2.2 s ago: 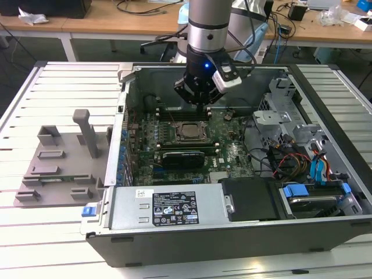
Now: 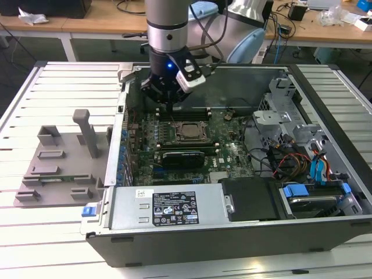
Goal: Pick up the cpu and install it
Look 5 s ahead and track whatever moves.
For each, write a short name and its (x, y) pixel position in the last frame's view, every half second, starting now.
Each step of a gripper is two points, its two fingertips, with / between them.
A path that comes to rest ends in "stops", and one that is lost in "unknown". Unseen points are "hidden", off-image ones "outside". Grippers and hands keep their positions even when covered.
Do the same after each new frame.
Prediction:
thin metal CPU socket lever: (172, 116) (172, 116) (172, 116) (172, 116) (173, 115) (174, 115) (177, 115) (184, 116) stops
gripper: (168, 114)/(167, 114) (160, 113)/(160, 113) (159, 109)/(159, 109) (164, 108)/(163, 108) (167, 108)/(167, 108) (170, 108)/(170, 108) (174, 108)/(174, 108) (178, 108)/(178, 108) stops

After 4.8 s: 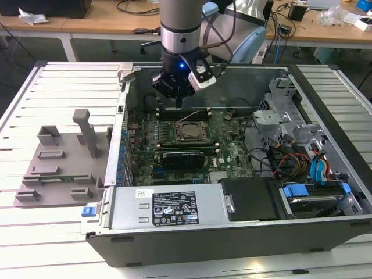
gripper: (178, 107)/(178, 107) (178, 110)/(178, 110) (178, 112)/(178, 112) (178, 115)/(177, 115) (178, 117)/(177, 117) (178, 117)/(178, 117) (180, 118)/(180, 118) (183, 118)/(183, 118) (183, 118)/(183, 118) stops

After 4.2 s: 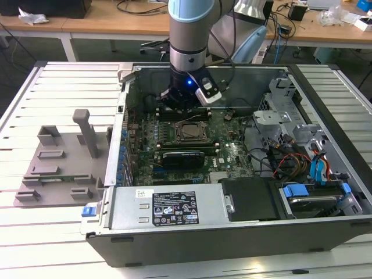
gripper: (184, 118)/(184, 118) (185, 119)/(185, 119) (187, 119)/(187, 119) (192, 119)/(192, 119) (193, 120)/(193, 120) stops

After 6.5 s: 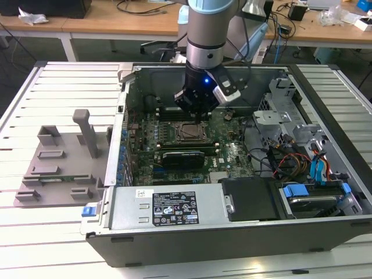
gripper: (197, 123)/(196, 123) (197, 120)/(197, 120) (197, 117)/(197, 117) (198, 117)/(197, 117) (198, 117)/(197, 117) (198, 117)/(197, 117) (198, 120)/(198, 120) (199, 122)/(198, 122) (199, 125)/(199, 125) (200, 128)/(199, 128) (200, 133)/(200, 133)

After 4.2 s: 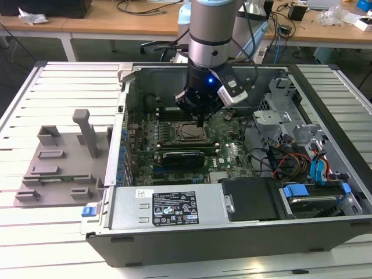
gripper: (199, 126)/(199, 126) (200, 130)/(200, 130) (201, 134)/(200, 134) (200, 135)/(200, 135) (196, 135)/(195, 135) (188, 140)/(188, 140) (186, 142)/(185, 143) (183, 145)/(182, 145) (178, 144)/(178, 144) (175, 142)/(175, 142) (174, 141)/(174, 141)

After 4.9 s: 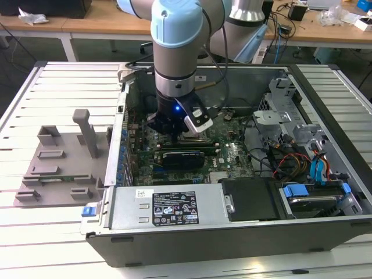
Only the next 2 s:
gripper: (174, 141)/(174, 141) (174, 141)/(174, 141) (174, 141)/(174, 141) (175, 137)/(175, 137) (179, 134)/(179, 134)

